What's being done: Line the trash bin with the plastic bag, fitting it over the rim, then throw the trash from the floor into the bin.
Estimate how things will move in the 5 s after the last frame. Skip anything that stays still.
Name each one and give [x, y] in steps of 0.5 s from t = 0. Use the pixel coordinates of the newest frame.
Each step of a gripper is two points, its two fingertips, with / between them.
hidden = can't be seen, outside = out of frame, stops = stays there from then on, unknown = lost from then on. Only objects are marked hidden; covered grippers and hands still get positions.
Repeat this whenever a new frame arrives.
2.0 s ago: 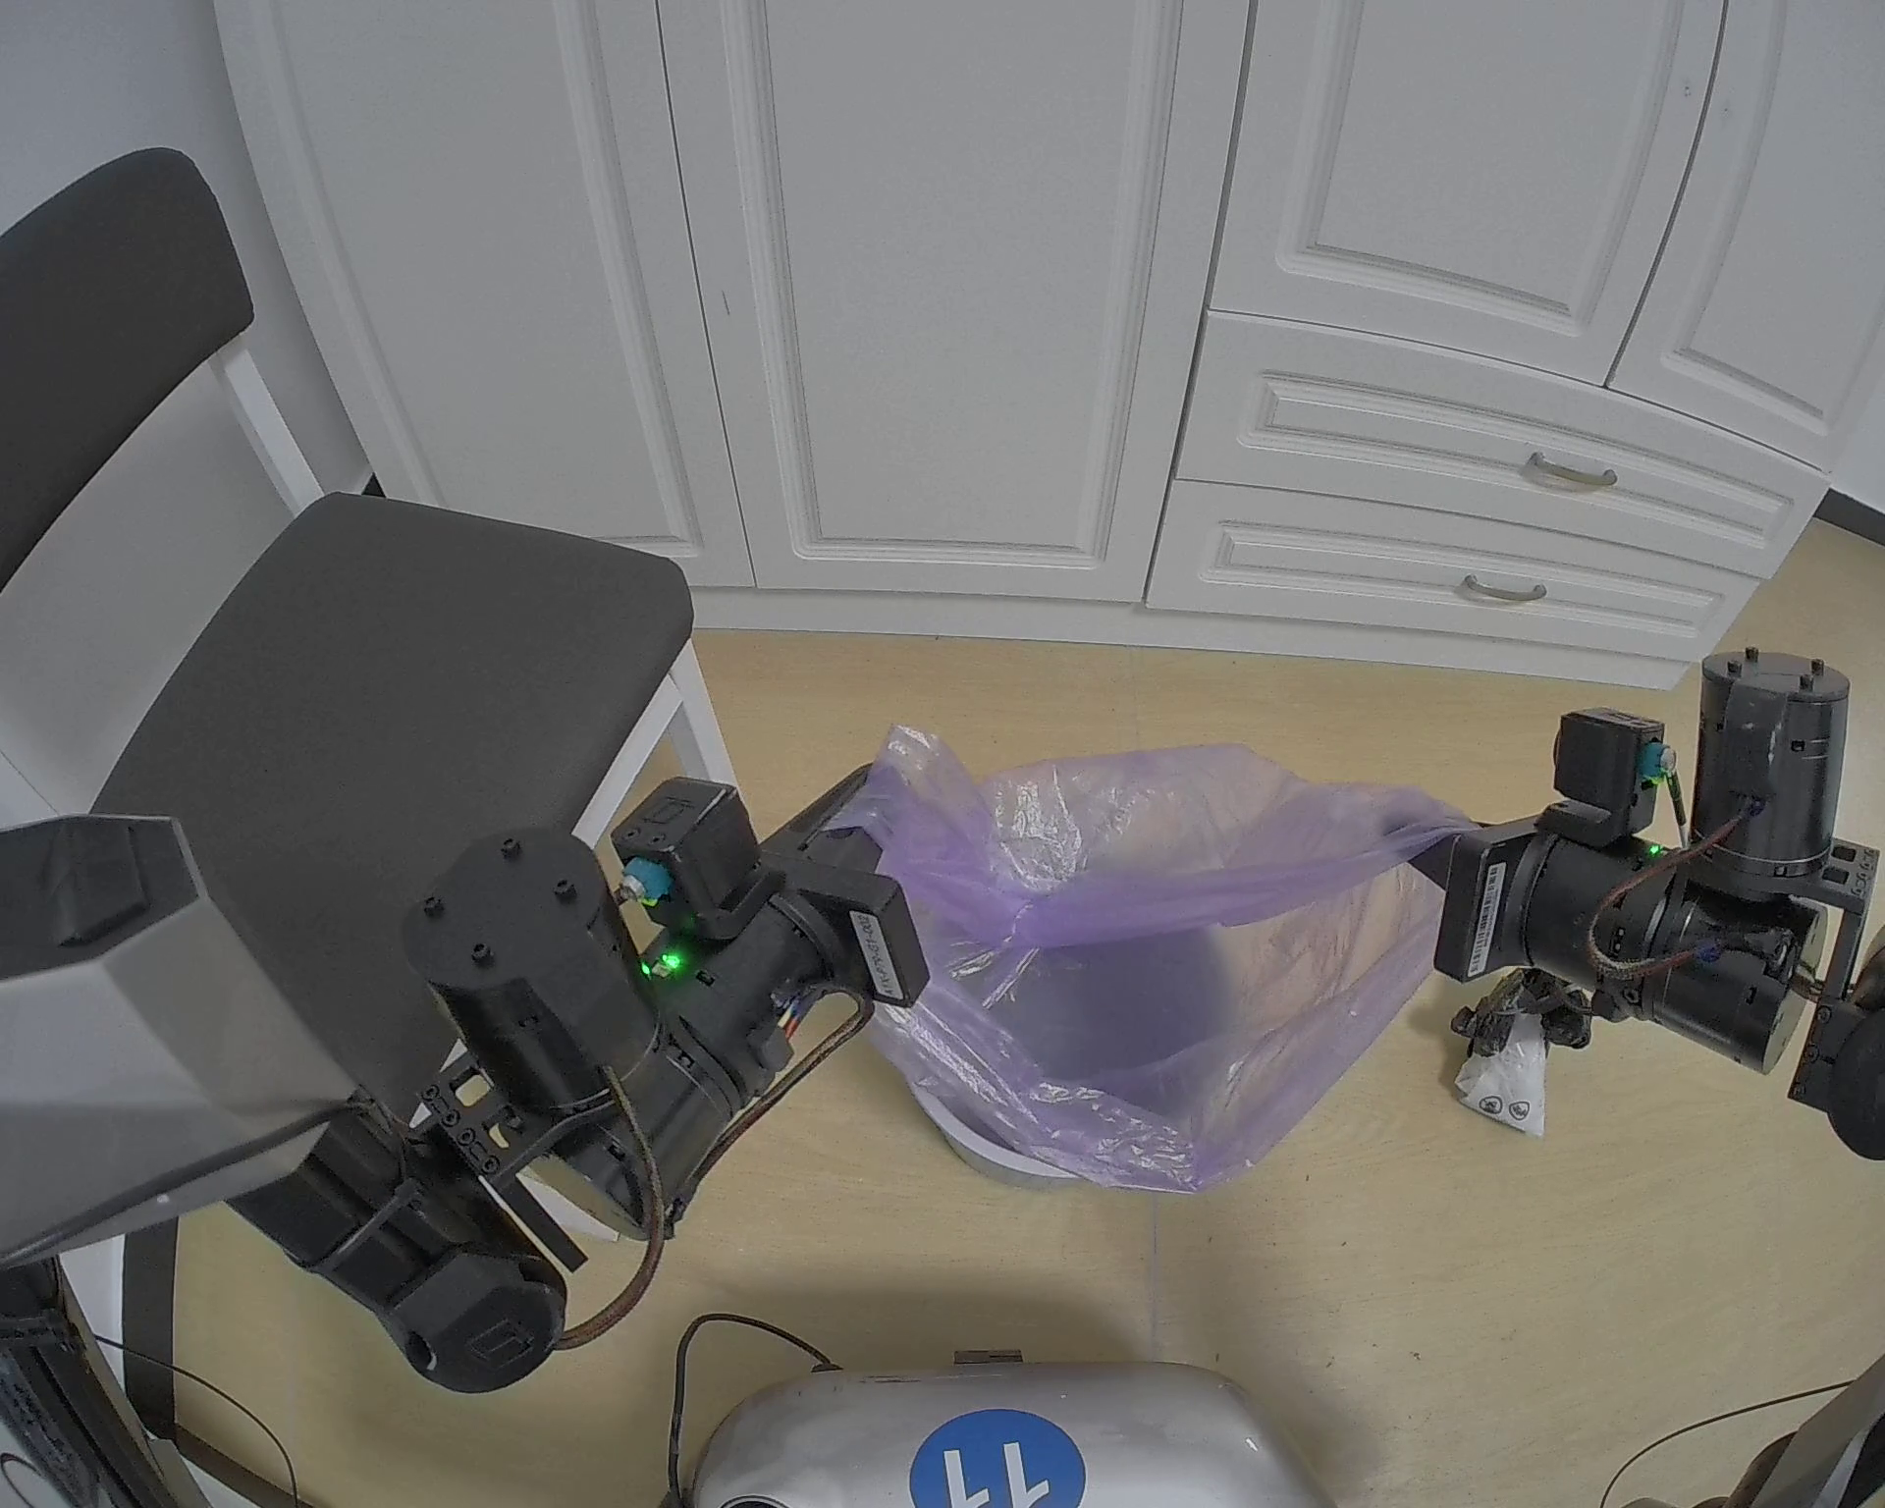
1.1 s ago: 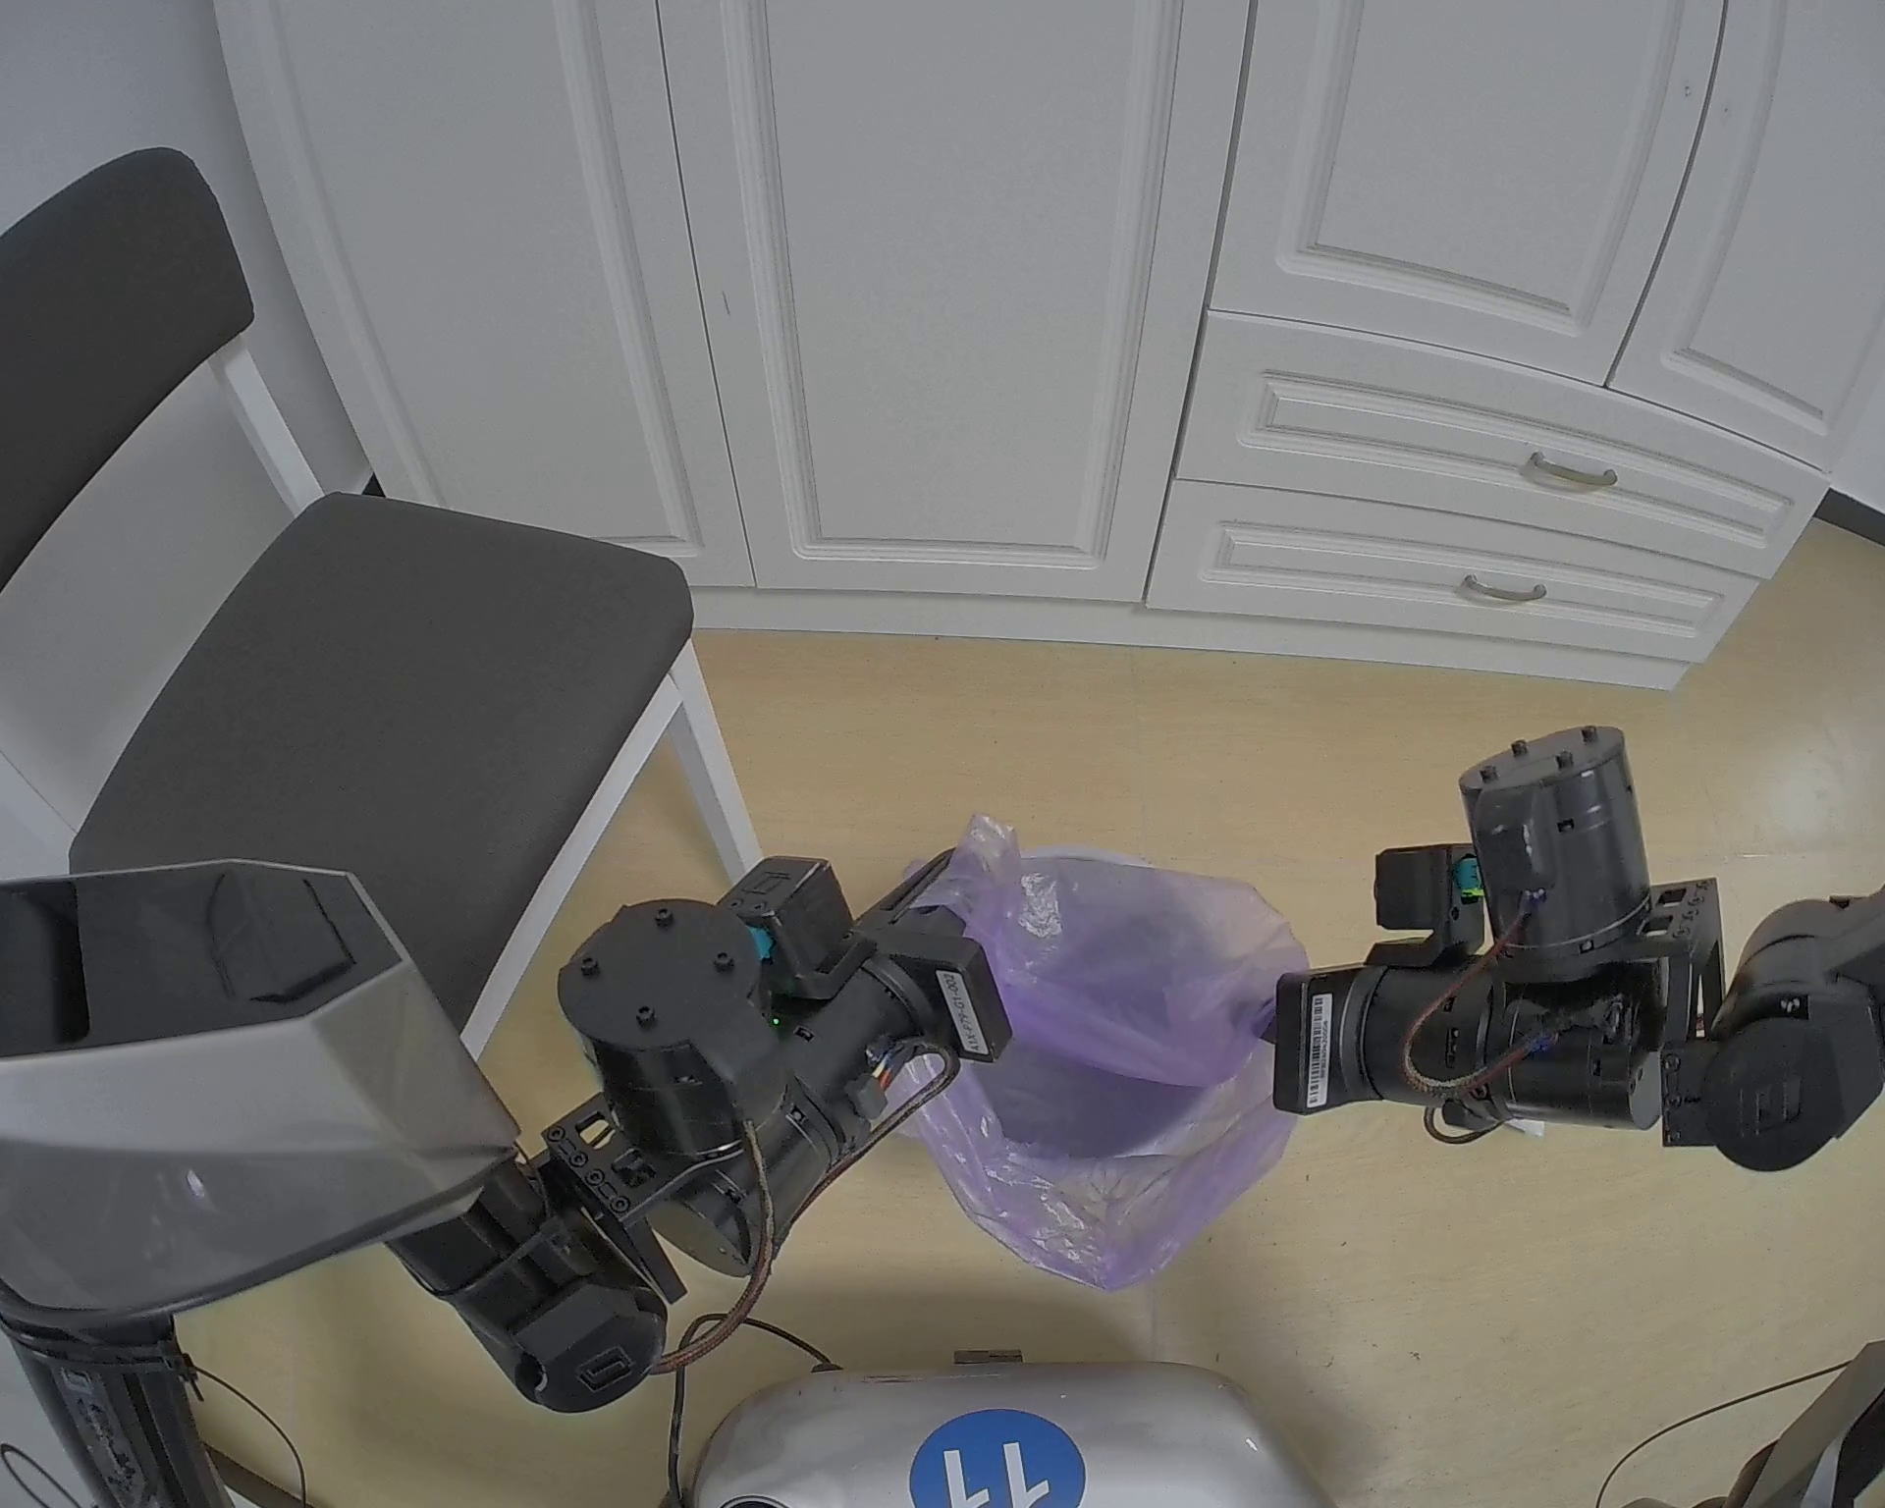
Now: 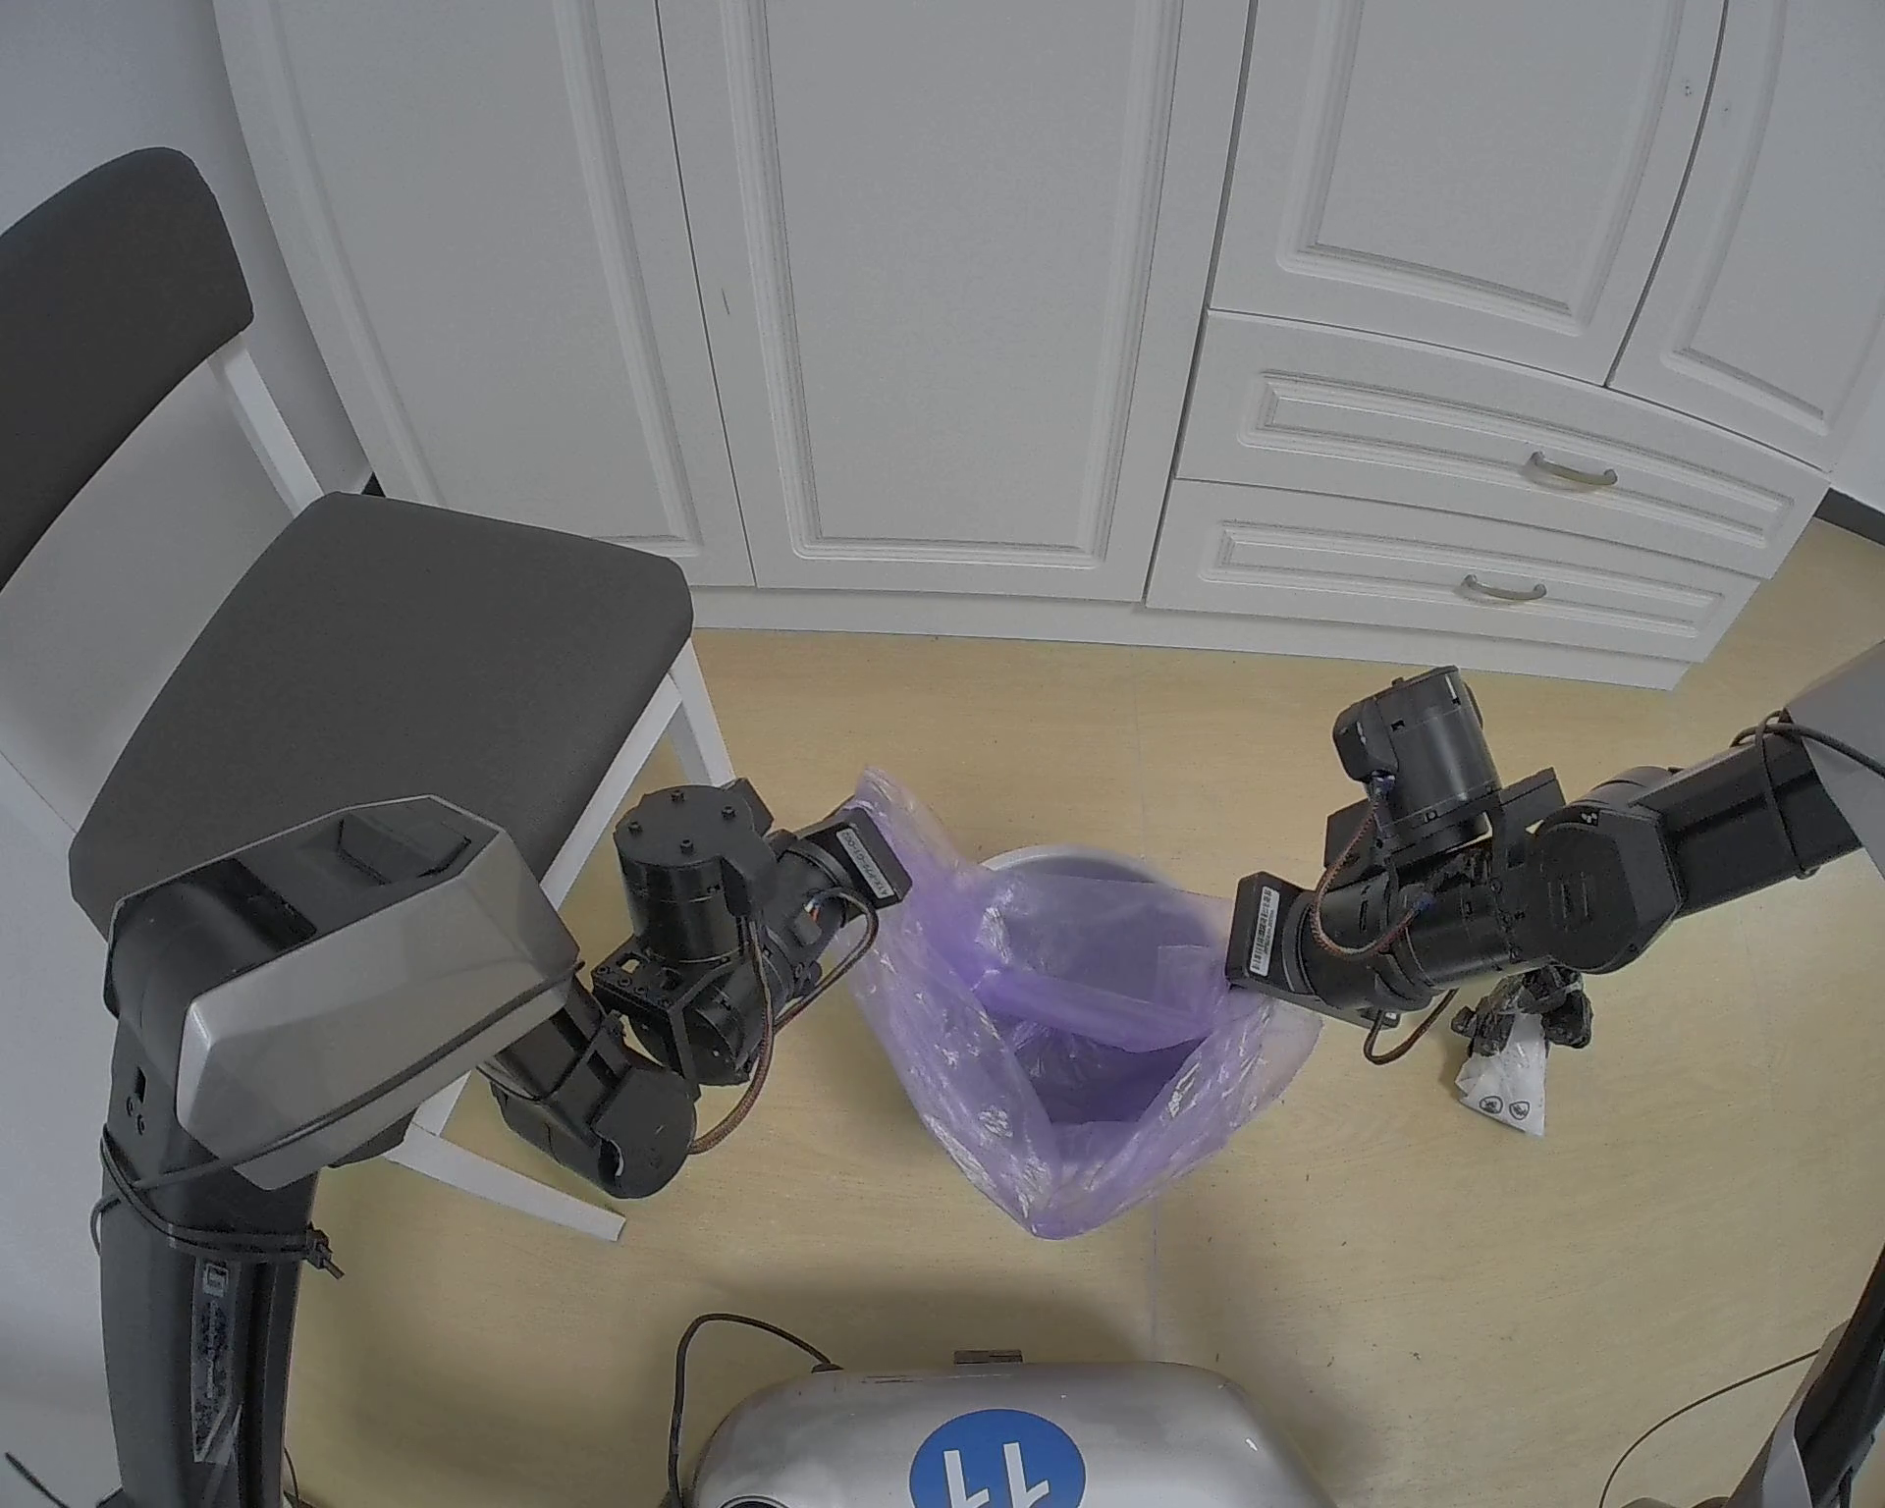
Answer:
purple plastic bag: [1072, 1022] [1066, 987] [1104, 966] [1055, 986] [1016, 1000] [1013, 996] [1010, 998] [998, 996] [1017, 1012] [1046, 1019] [1089, 1017]
robot's left gripper: [868, 811]/[874, 809] [879, 756]/[886, 753] [928, 726]/[934, 723] [886, 786]/[892, 782] [824, 795]/[831, 791] [822, 795]/[828, 792] [828, 805]/[834, 802] [829, 784]/[835, 780] [852, 822]/[858, 819] [864, 858]/[871, 855] [917, 823]/[924, 821]
robot's right gripper: [1218, 981]/[1225, 984] [1200, 956]/[1207, 959] [1274, 875]/[1281, 879] [1206, 934]/[1213, 937] [985, 1026]/[993, 1029] [1026, 1004]/[1032, 1008] [1026, 1005]/[1032, 1009] [1000, 1010]/[1005, 1013] [1064, 1019]/[1069, 1022] [1153, 970]/[1159, 973] [1237, 936]/[1243, 938]

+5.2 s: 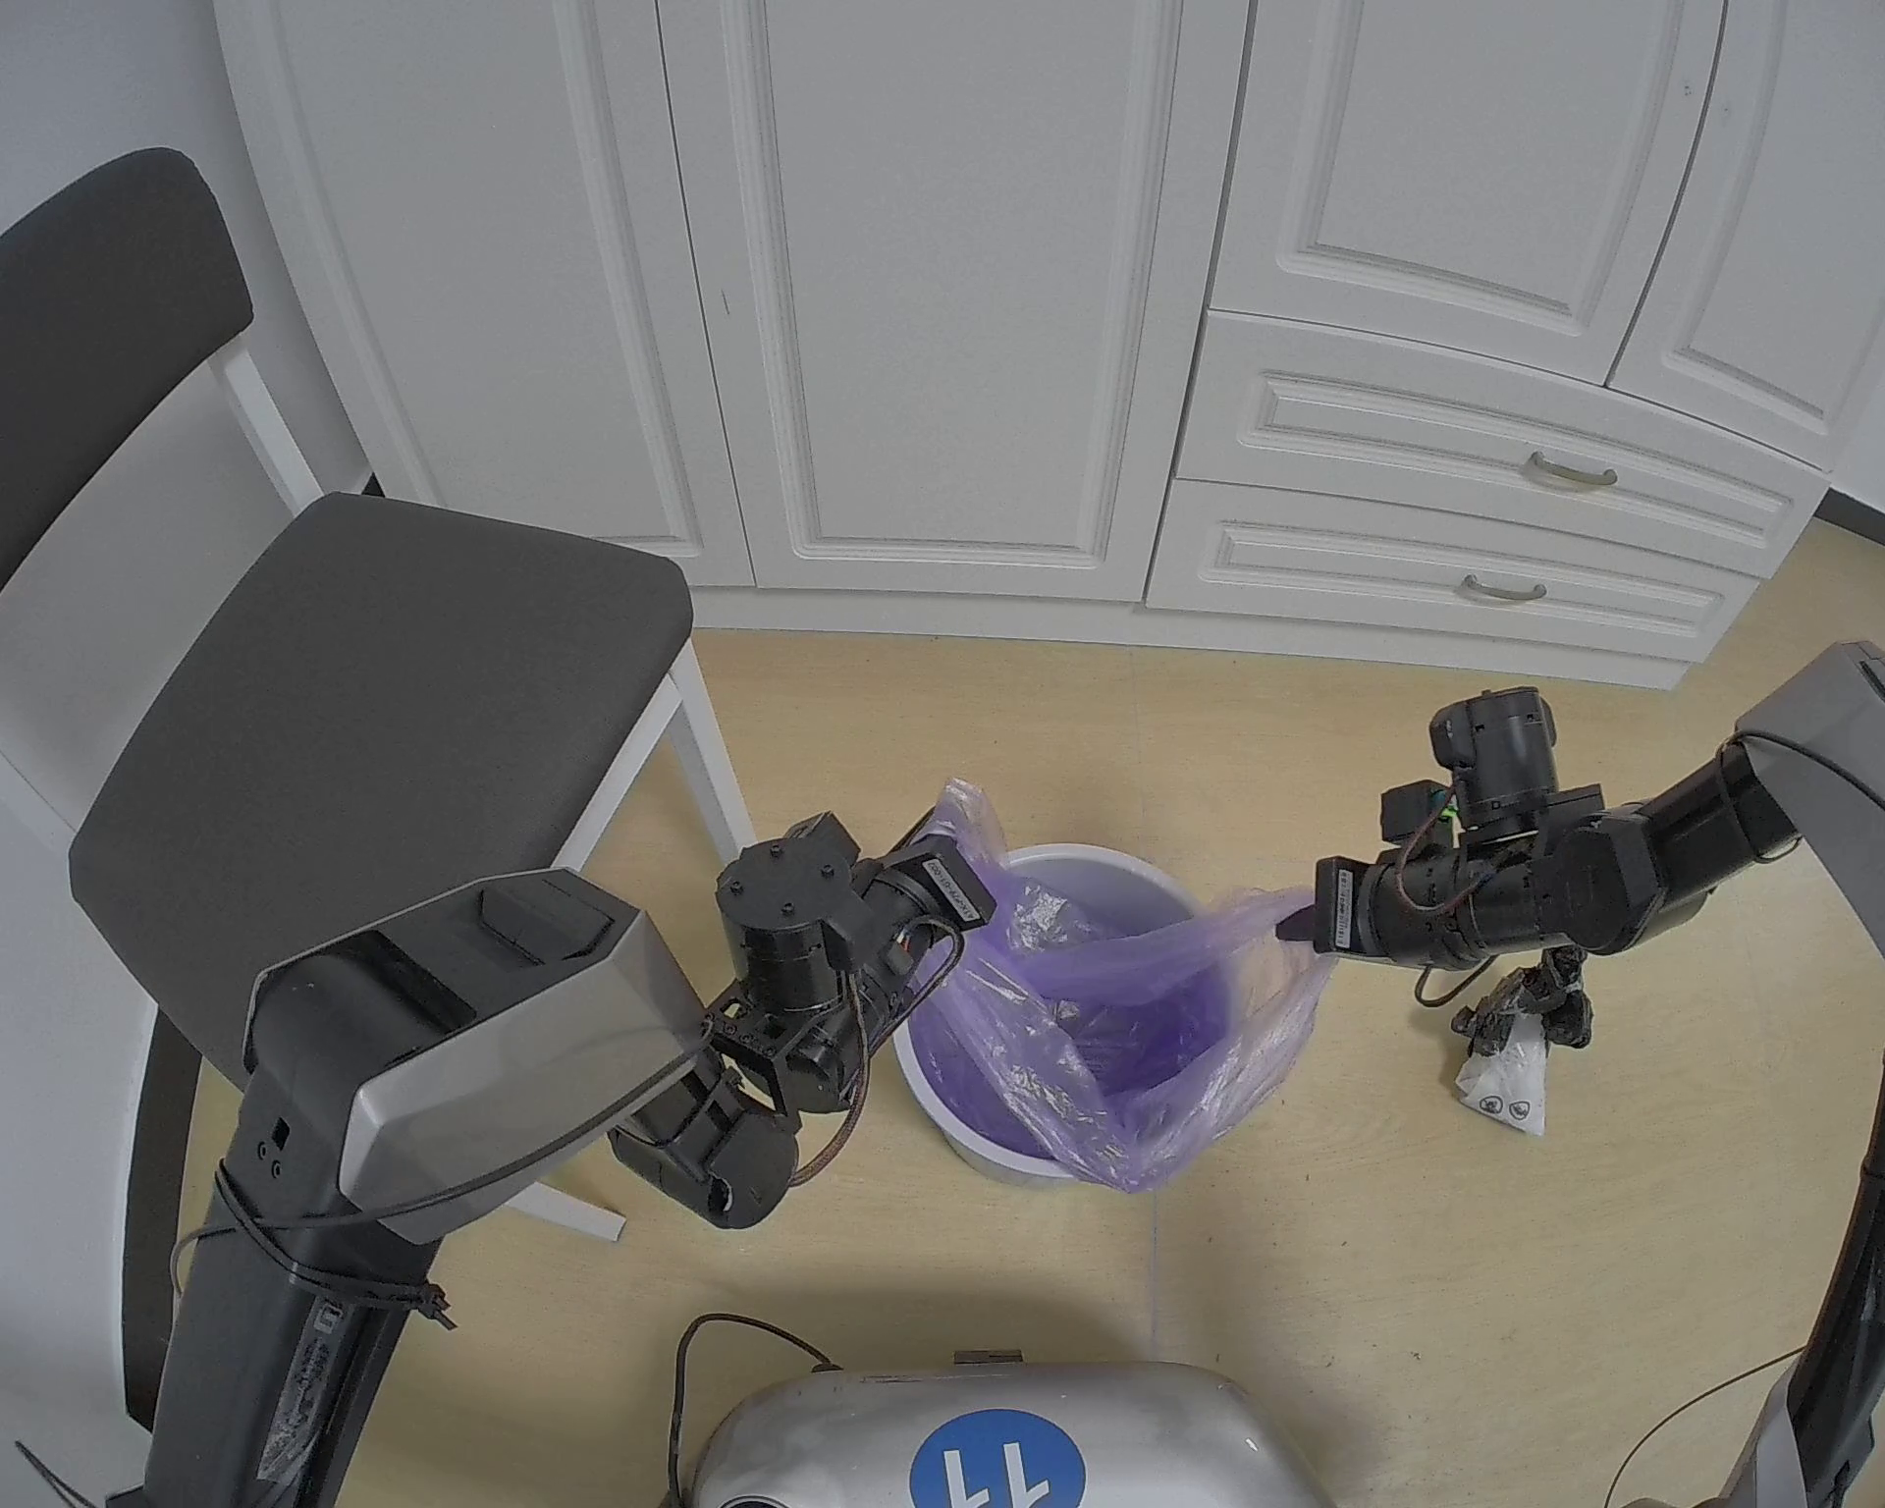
purple plastic bag: [1107, 1016] [1134, 1037] [1120, 1051] [1107, 1068] [1084, 1082] stops
robot's left gripper: [944, 823]/[950, 821] [978, 883]/[985, 881] [914, 927]/[921, 926] [852, 1026]/[859, 1028] [829, 1047]/[836, 1049] [799, 1033]/[805, 1034] [780, 1020]/[787, 1021] [780, 1015]/[787, 1016] stops
robot's right gripper: [1281, 933]/[1286, 934] [1326, 934]/[1331, 935] [1317, 944]/[1323, 944] [1350, 1012]/[1357, 1009] [1336, 1060]/[1342, 1057] [1326, 1074]/[1332, 1071] [1340, 1075]/[1346, 1072] [1282, 1093]/[1388, 1046] [1294, 1051]/[1359, 1014] [1349, 940]/[1386, 919] [1254, 848]/[1321, 860]

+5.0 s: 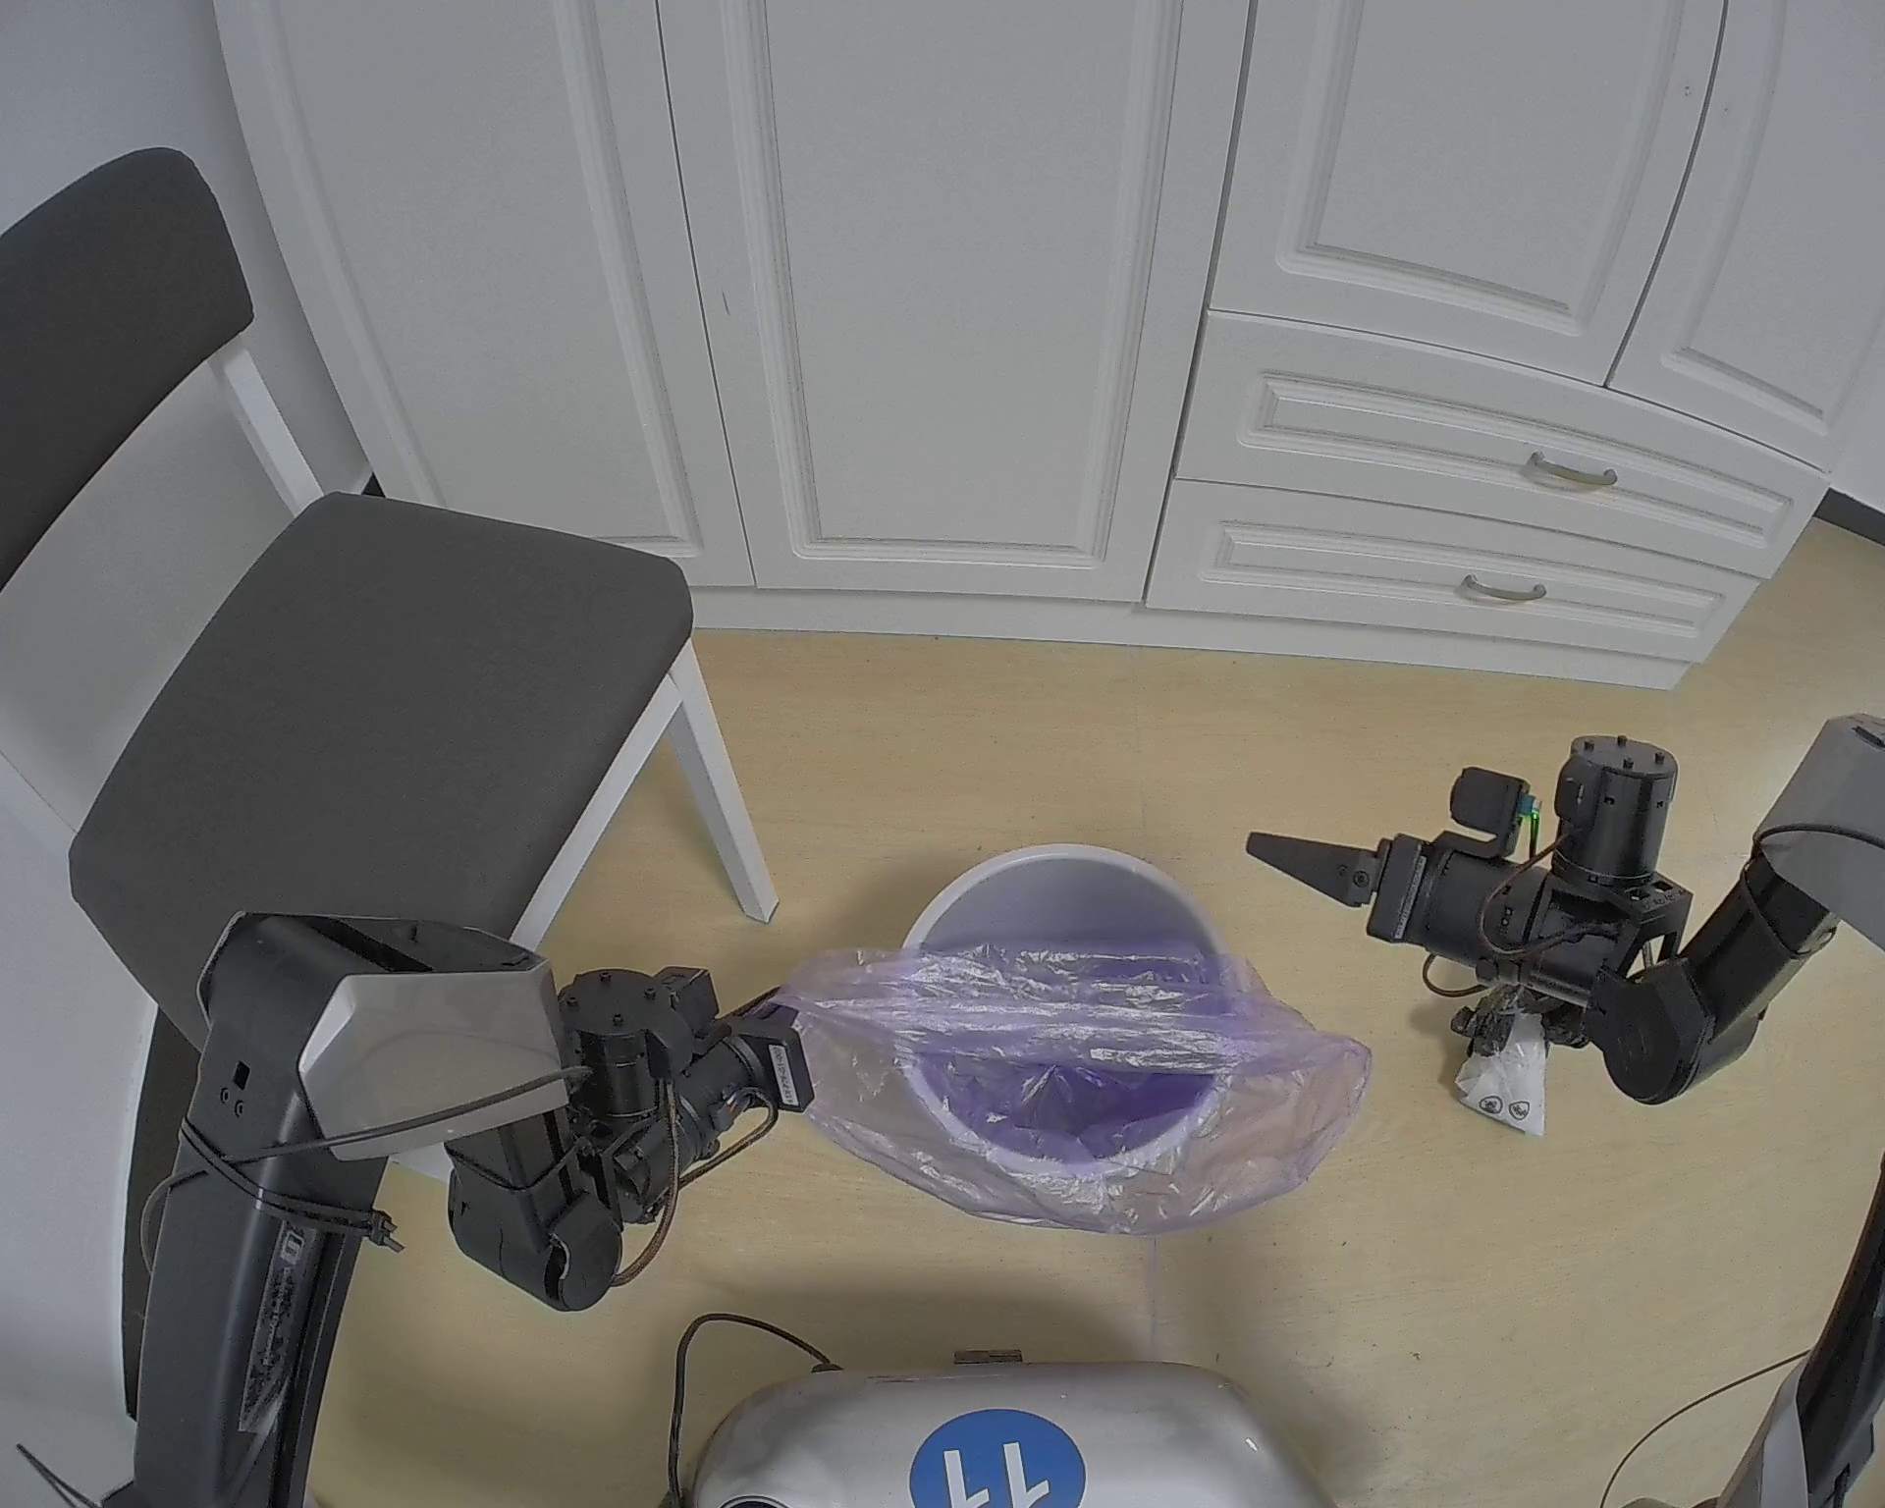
robot's left gripper: [788, 1004]/[795, 1005] [797, 1002]/[804, 1003] [803, 1013]/[813, 1014] [741, 1017]/[862, 1031] [741, 1050]/[860, 1072] [736, 1057]/[855, 1078] [737, 1037]/[861, 1069] [729, 1016]/[857, 1065] [719, 982]/[849, 1031] [702, 946]/[834, 993] [694, 930]/[829, 978]
robot's right gripper: [1254, 848]/[1321, 860] [1237, 790]/[1366, 779] [1226, 911]/[1366, 845] [1243, 937]/[1379, 860] [1271, 971]/[1401, 885] [1273, 980]/[1401, 892] [1256, 962]/[1385, 874] [1109, 1071]/[1224, 953] [1058, 1093]/[1129, 954] [1077, 1032]/[1102, 987] [1103, 969]/[1108, 962]

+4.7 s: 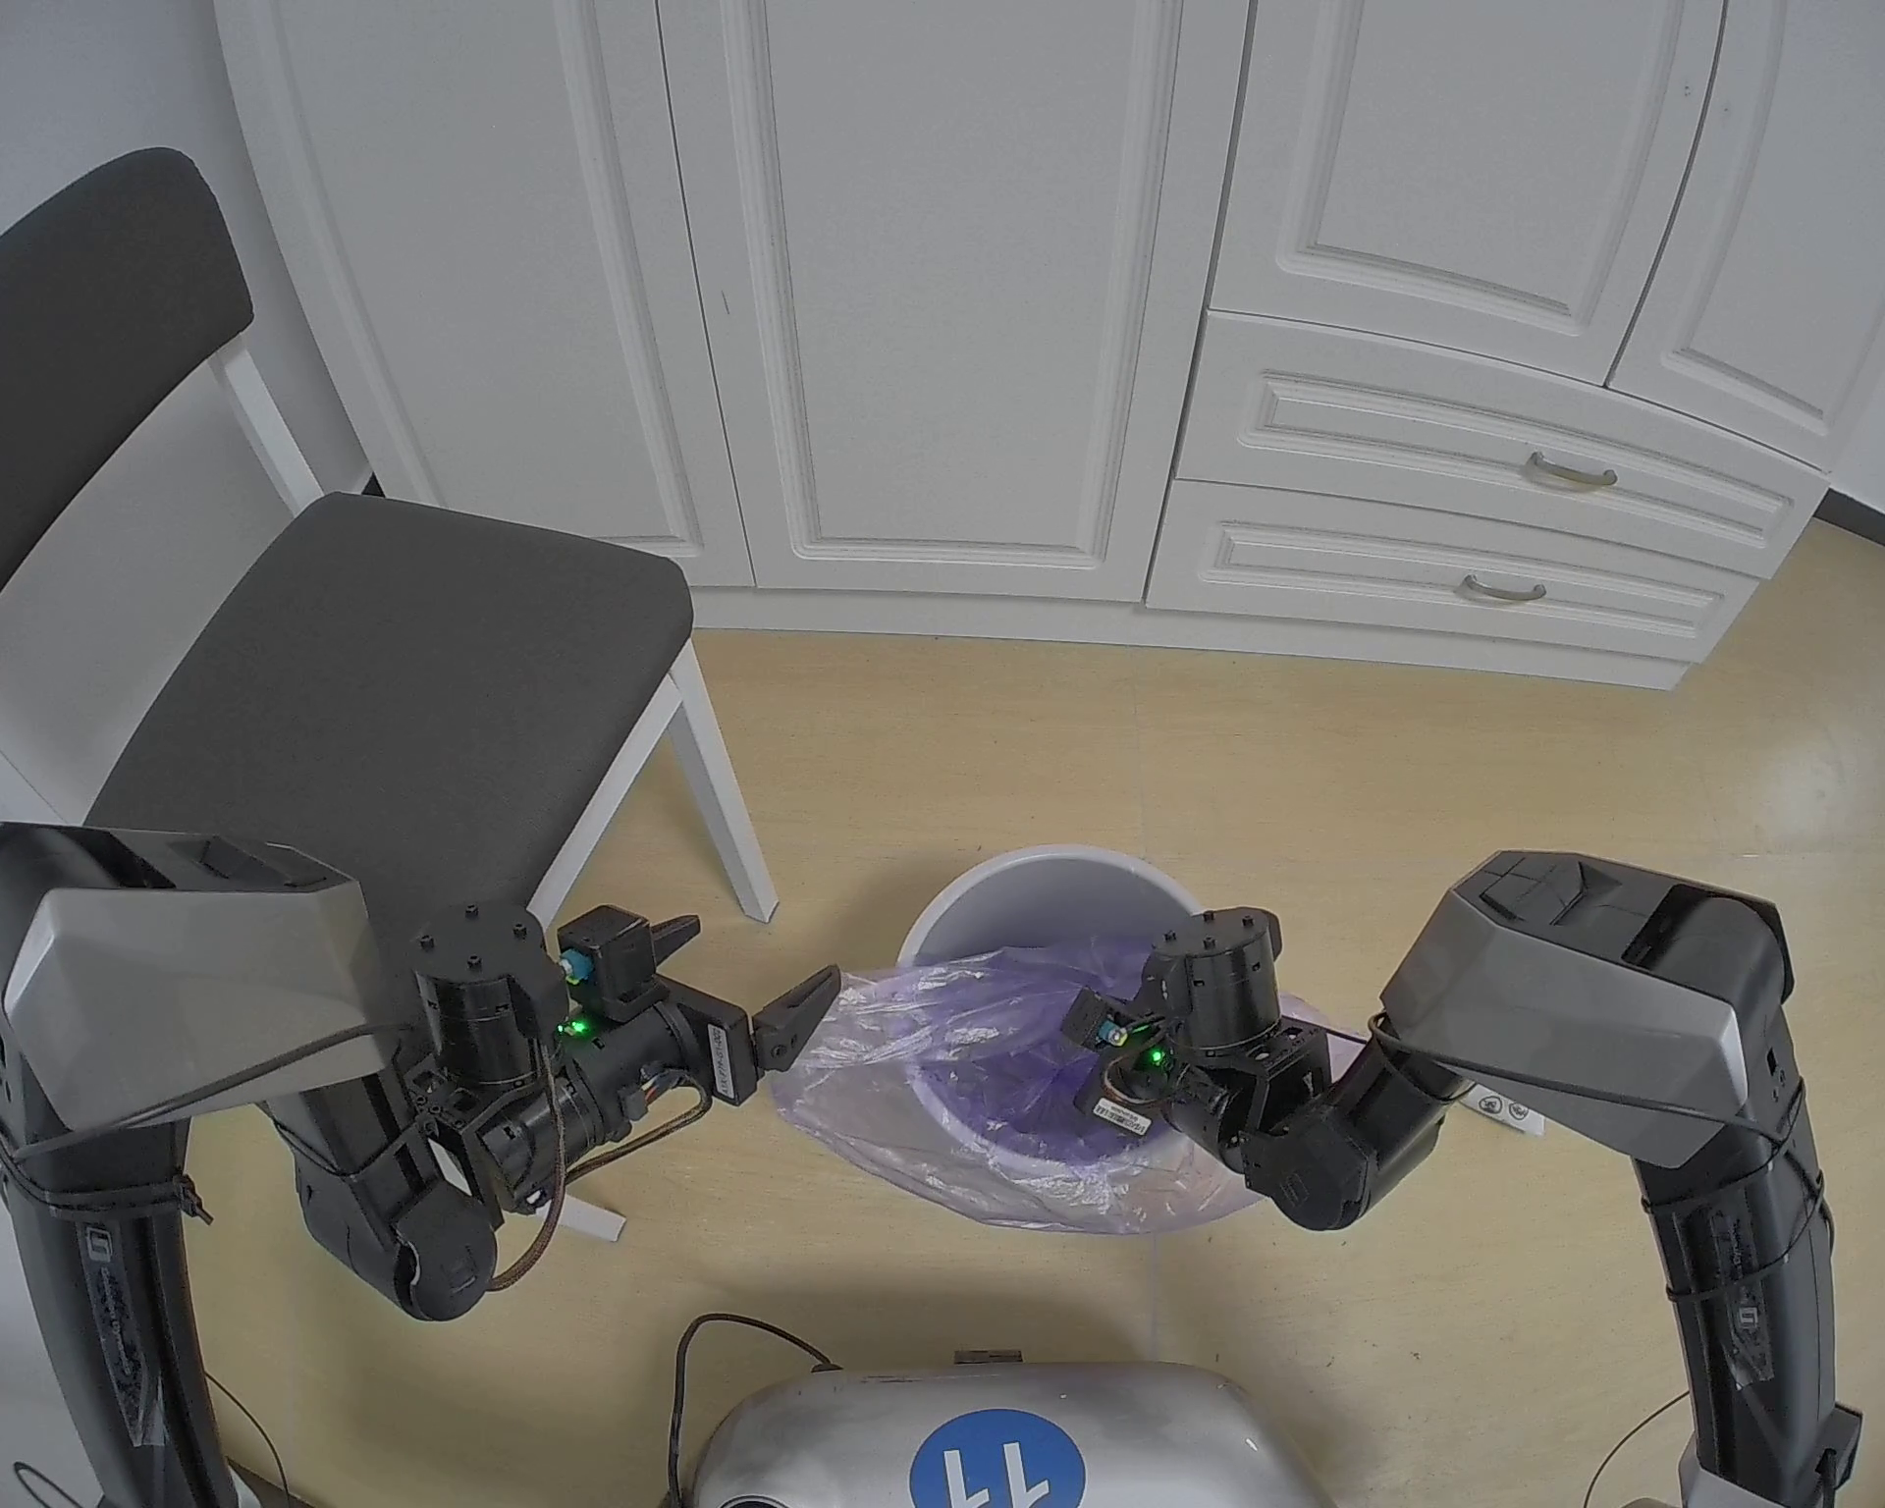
purple plastic bag: [1072, 1081] [1064, 1066] [1056, 1020] [1064, 984] stops
robot's left gripper: [697, 936]/[831, 983] [693, 927]/[828, 975] [692, 922]/[828, 970] [691, 920]/[827, 968] [694, 922]/[830, 970] [697, 923]/[833, 972] [695, 923]/[831, 972] [682, 918]/[821, 969] [674, 927]/[818, 965] [771, 931]/[922, 974] [862, 972]/[1004, 1011]
robot's right gripper: [1096, 1011]/[1100, 1005] [1110, 931]/[1114, 925] [1120, 823]/[1126, 819] [1109, 762]/[1116, 760] [1106, 729]/[1112, 727] [1025, 721]/[1145, 695] [1020, 781]/[1154, 733] [1082, 898]/[1233, 847] [1081, 833]/[1246, 827] [1121, 892]/[1267, 891] [1148, 907]/[1283, 909]

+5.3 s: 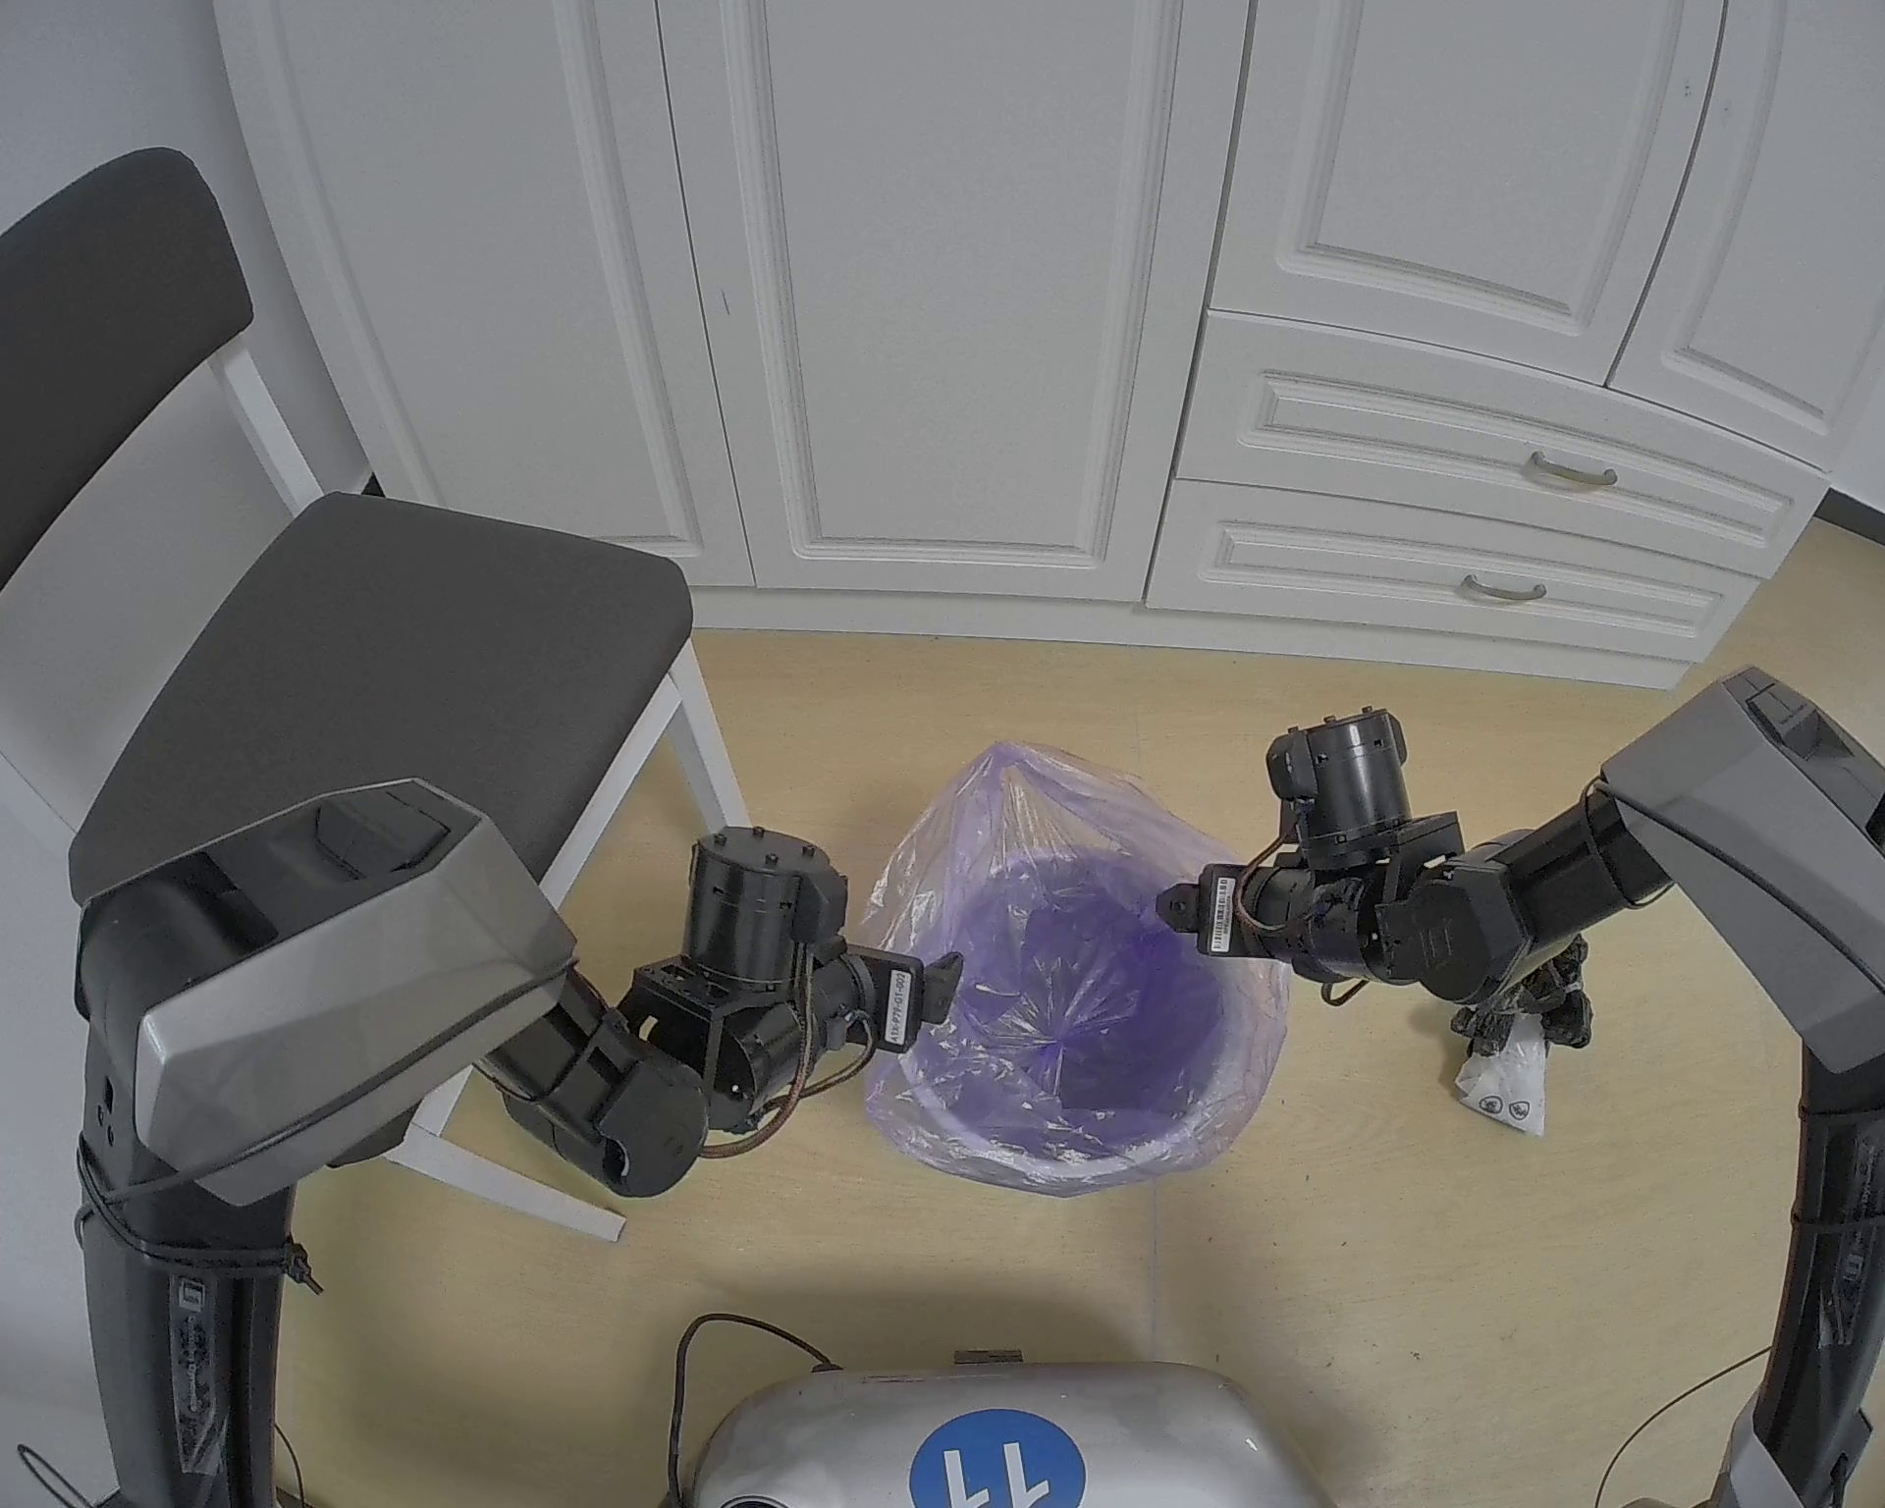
purple plastic bag: [1069, 981] [1065, 979] [1060, 978] [1053, 1017] [1048, 1034] stops
robot's left gripper: [809, 939]/[950, 968] [732, 892]/[866, 912] [732, 889]/[861, 892] [735, 963]/[859, 969] [700, 994]/[819, 999] [693, 975]/[817, 976] [666, 891]/[804, 889] [660, 841]/[811, 839] [670, 827]/[832, 828] stops
robot's right gripper: [1167, 905]/[1297, 911] [1207, 881]/[1329, 895] [1217, 886]/[1331, 909] [1225, 926]/[1332, 952] [1228, 988]/[1333, 1007] [1239, 977]/[1345, 997] [1311, 900]/[1423, 922] [1346, 874]/[1463, 885] [1355, 970]/[1472, 945] [1277, 1065]/[1377, 1020] [1232, 1135]/[1328, 1096]

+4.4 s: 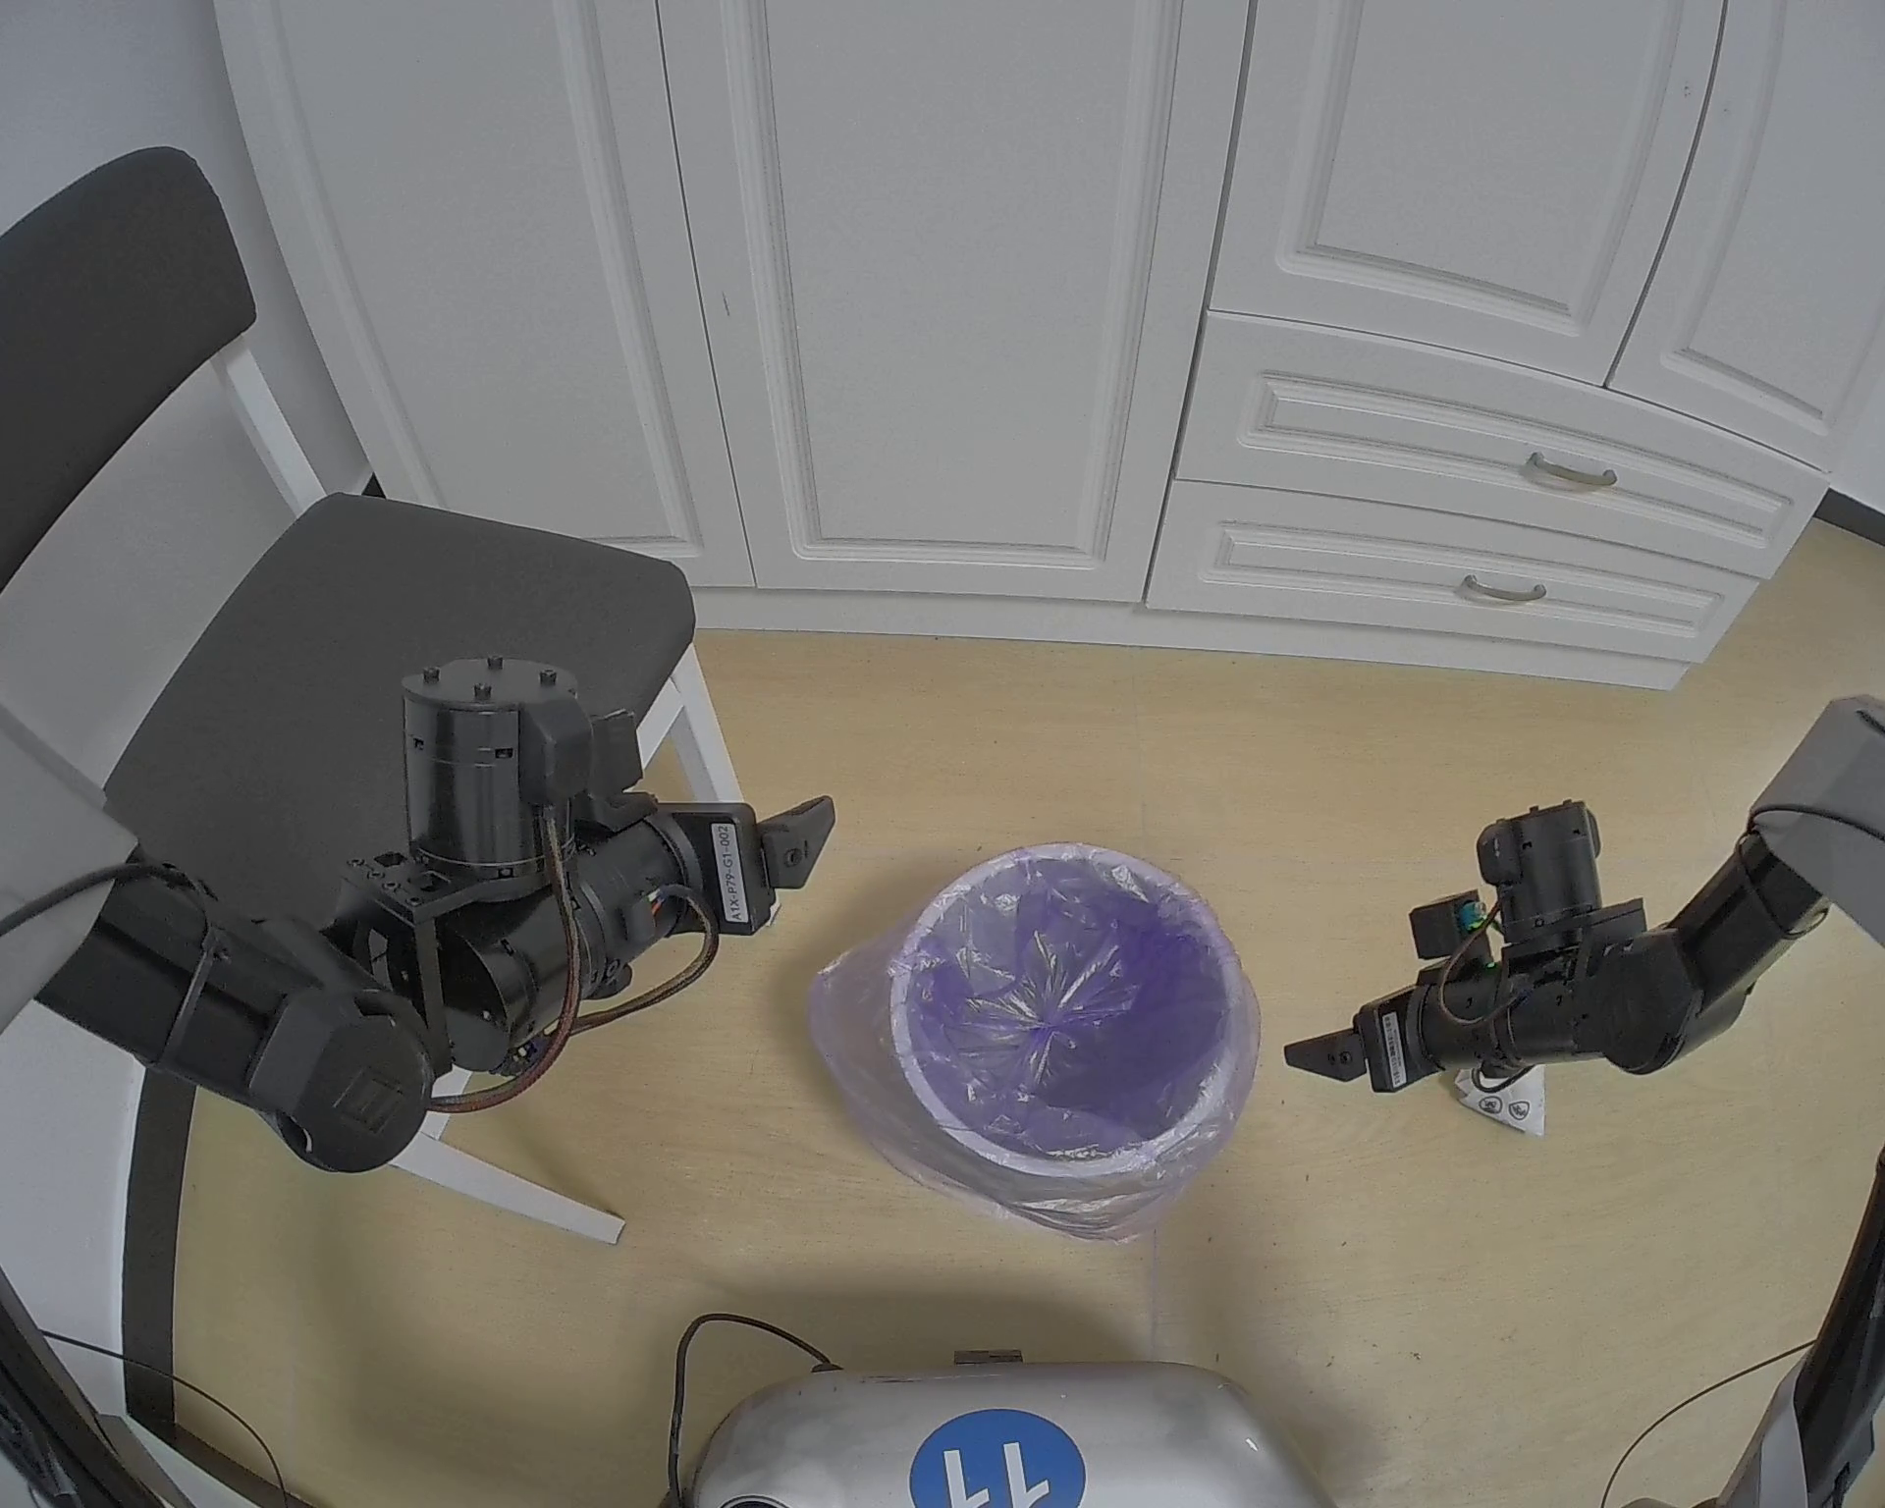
white round trash bin: [1066, 1016] [1059, 1009] [1050, 998] [1043, 990] stops
robot's left gripper: [657, 818]/[822, 819] [663, 818]/[827, 819] [698, 820]/[859, 820] [830, 927]/[984, 942] [855, 982]/[1007, 992] [824, 1037]/[964, 1041] [812, 1055]/[955, 1059] [821, 1174]/[979, 1206] [803, 1187]/[962, 1221] [761, 1095]/[899, 1105] [710, 1017]/[830, 1006]
robot's right gripper: [1293, 1053]/[1397, 1009] [1241, 1141]/[1337, 1096] [1180, 1068]/[1283, 1066] [1162, 1091]/[1267, 1104] stops

